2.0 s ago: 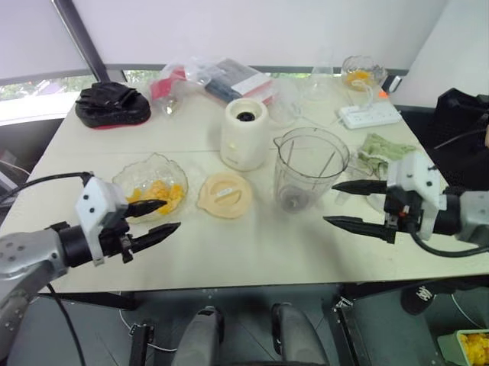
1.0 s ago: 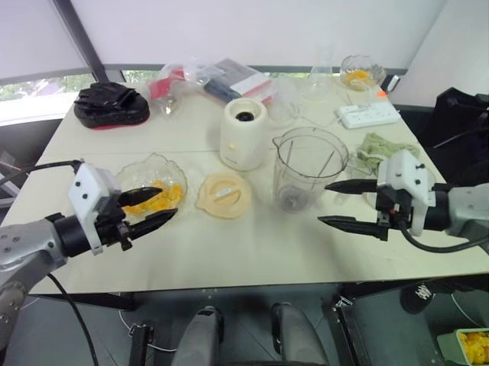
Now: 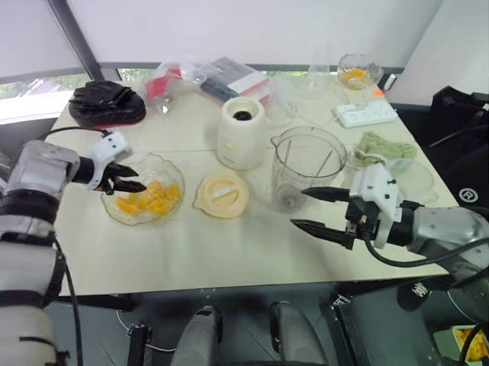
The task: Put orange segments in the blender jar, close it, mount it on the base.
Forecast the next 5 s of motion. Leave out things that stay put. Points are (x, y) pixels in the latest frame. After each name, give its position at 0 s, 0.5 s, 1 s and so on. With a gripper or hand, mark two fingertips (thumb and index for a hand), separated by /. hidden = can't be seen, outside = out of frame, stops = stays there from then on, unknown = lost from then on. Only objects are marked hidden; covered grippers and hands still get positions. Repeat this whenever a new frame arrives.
left gripper: (139, 175)/(147, 188) (142, 183)/(151, 194) (151, 185)/(160, 196) (154, 187)/(164, 199) (155, 190)/(162, 199) (155, 184)/(158, 187) (155, 162)/(157, 165) (156, 147)/(157, 149) (154, 154)/(156, 156) (157, 171)/(165, 185) (158, 181)/(168, 198)
right gripper: (301, 191)/(290, 220) (298, 192)/(289, 222) (299, 193)/(289, 223) (299, 190)/(289, 219) (301, 187)/(290, 217) (300, 187)/(290, 217) (298, 188)/(288, 217) (297, 189)/(285, 217) (293, 191)/(280, 218) (290, 195)/(282, 224) (289, 199)/(283, 228)

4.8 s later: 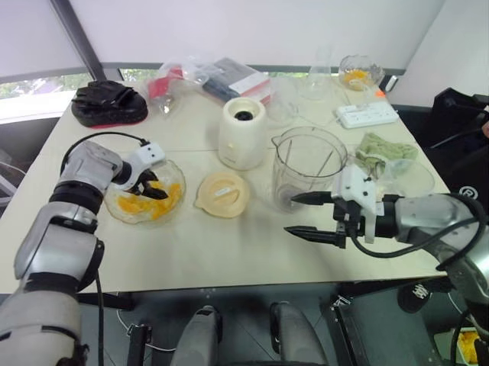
orange segment: (160, 201) (160, 201) (160, 201) (160, 200) (163, 199) (164, 197) (163, 191) (160, 184) (159, 175) (151, 166) (201, 88)
left gripper: (158, 179)/(168, 197) (158, 183)/(168, 200) (157, 188)/(168, 203) (157, 191)/(168, 207) (160, 194)/(170, 207) (164, 194)/(170, 202) (163, 189)/(168, 195) (161, 182)/(164, 186) (162, 173)/(163, 176) (154, 162)/(155, 167) (202, 84)/(204, 90)

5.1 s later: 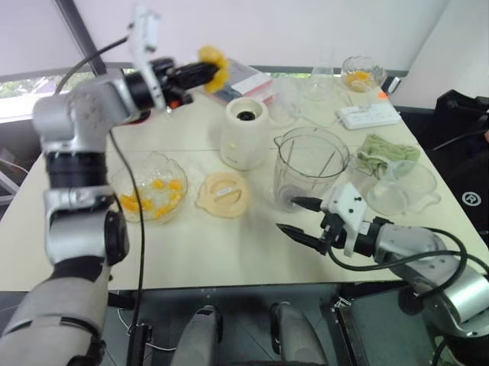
orange segment: (214, 69) (278, 104) (308, 129) (305, 187) (303, 198) stops
left gripper: (215, 66)/(217, 72) (280, 102)/(283, 107) (309, 125)/(314, 133) (319, 128)/(331, 148) (279, 114)/(293, 137) (251, 137)/(267, 160) (245, 158)/(263, 179) (240, 179)/(260, 199) (237, 179)/(257, 198) (239, 177)/(260, 196) (242, 179)/(262, 198)
right gripper: (290, 200)/(276, 224) (304, 204)/(283, 225) (320, 213)/(295, 231) (328, 218)/(302, 234) (376, 217)/(346, 226) (414, 211)/(384, 215) (429, 207)/(403, 206) (443, 203)/(422, 197) (441, 197)/(422, 195) (435, 194)/(425, 194) (432, 192)/(427, 193)
human hand: (486, 136)/(487, 141) (485, 129)/(487, 137) (485, 127)/(487, 135) (485, 126)/(487, 134) (483, 126)/(487, 134) (483, 126)/(487, 134) (482, 126)/(487, 134) (481, 126)/(486, 133) (481, 126)/(486, 133) (483, 126)/(487, 134) (487, 128)/(487, 134)

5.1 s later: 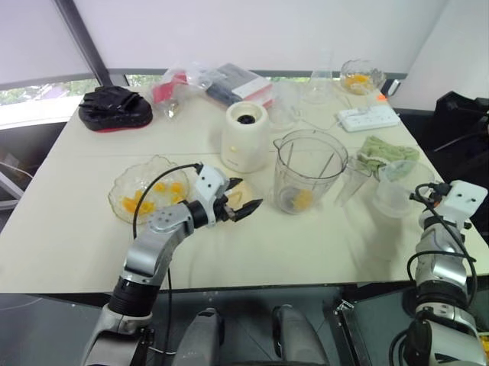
clear plastic measuring cup: (404, 188) (404, 188) (425, 151) (434, 101) (387, 111) (368, 114) (381, 113) (421, 109) (416, 168) (405, 186) (403, 183)
left gripper: (243, 179)/(263, 199) (242, 179)/(262, 200) (231, 172)/(251, 188) (227, 167)/(249, 187) (232, 166)/(254, 188) (236, 165)/(258, 188) (235, 164)/(258, 186) (236, 162)/(258, 185) (233, 165)/(255, 188) (228, 169)/(249, 192) (227, 169)/(248, 191)
right gripper: (432, 191)/(427, 192) (434, 191)/(429, 192) (457, 156)/(452, 159) (468, 105)/(463, 108) (424, 93)/(420, 98) (404, 88)/(401, 94) (420, 99)/(417, 104) (455, 117)/(451, 120) (447, 177)/(443, 179) (434, 194)/(429, 196) (432, 191)/(424, 194)
human hand: (487, 128)/(487, 134) (485, 128)/(487, 135) outside outside outside outside outside outside outside (484, 119)/(487, 127) (481, 118)/(485, 127)

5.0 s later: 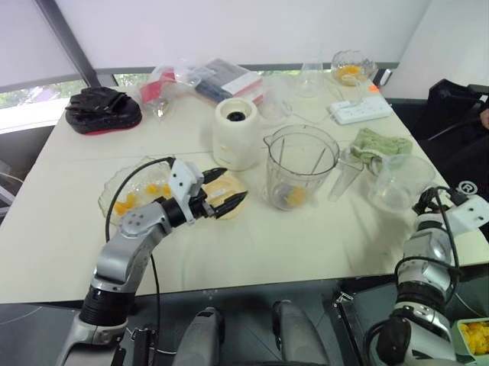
clear plastic measuring cup: (403, 183) (401, 189) (403, 191) (406, 191) (411, 194) stops
beige blender lid: (225, 195) (225, 195) (225, 195) (225, 195) (225, 195) (225, 195) (225, 195) (226, 195) (237, 175) (244, 159) (235, 133)
left gripper: (227, 169)/(248, 191) (228, 169)/(249, 192) (231, 165)/(250, 190) (222, 160)/(231, 185) (224, 167)/(228, 188) (223, 177)/(225, 192) (226, 183)/(228, 194) (229, 188)/(232, 195) (239, 167)/(242, 175) (245, 151)/(248, 161) (235, 123)/(238, 135)
right gripper: (432, 191)/(424, 194) (434, 204)/(420, 203) (437, 220)/(415, 221) (409, 195)/(375, 203) (345, 198)/(319, 217) (345, 203)/(317, 220) (349, 205)/(321, 221) (358, 204)/(328, 220) (361, 194)/(329, 203) (369, 186)/(343, 191) (360, 179)/(342, 183)
human hand: (481, 118)/(485, 127) (482, 119)/(487, 127) (485, 120)/(487, 127) outside outside outside outside (436, 124)/(441, 128) (456, 133)/(461, 137) (464, 137)/(468, 143) (463, 137)/(468, 143)

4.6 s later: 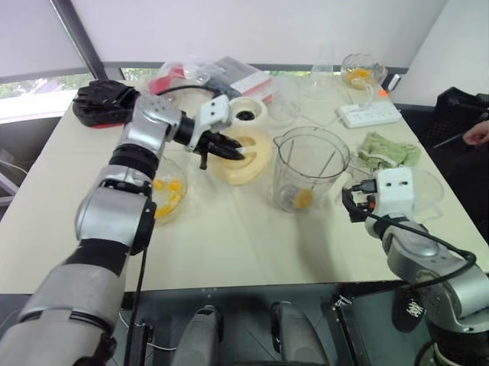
orange segment: (303, 198) (302, 198) (301, 198) (296, 198) (284, 204) (276, 207) stops
beige blender lid: (241, 156) (233, 127) (239, 108) (301, 124) (302, 139) (291, 142) (279, 141) (274, 143) (275, 152) (274, 161) (270, 161)
clear blender jar: (310, 169) (309, 170) (306, 170) (301, 170) (291, 174) (279, 177) (273, 179) stops
left gripper: (242, 147)/(244, 158) (234, 118)/(236, 129) (240, 97)/(242, 110) (303, 111)/(304, 126) (307, 128)/(307, 142) (297, 131)/(296, 145) (286, 131)/(284, 144) (281, 132)/(278, 146) (281, 141)/(279, 155) (280, 149)/(277, 162) (277, 151)/(275, 163)
right gripper: (368, 183)/(342, 188) (359, 178)/(342, 182) (350, 175)/(341, 176) (344, 175)/(338, 177) (333, 178)/(327, 180) (322, 178)/(316, 179) (317, 177)/(311, 178) stops
human hand: (463, 137)/(468, 143) (463, 137)/(468, 143) (461, 136)/(467, 141) (452, 130)/(458, 135) outside outside outside outside outside outside outside

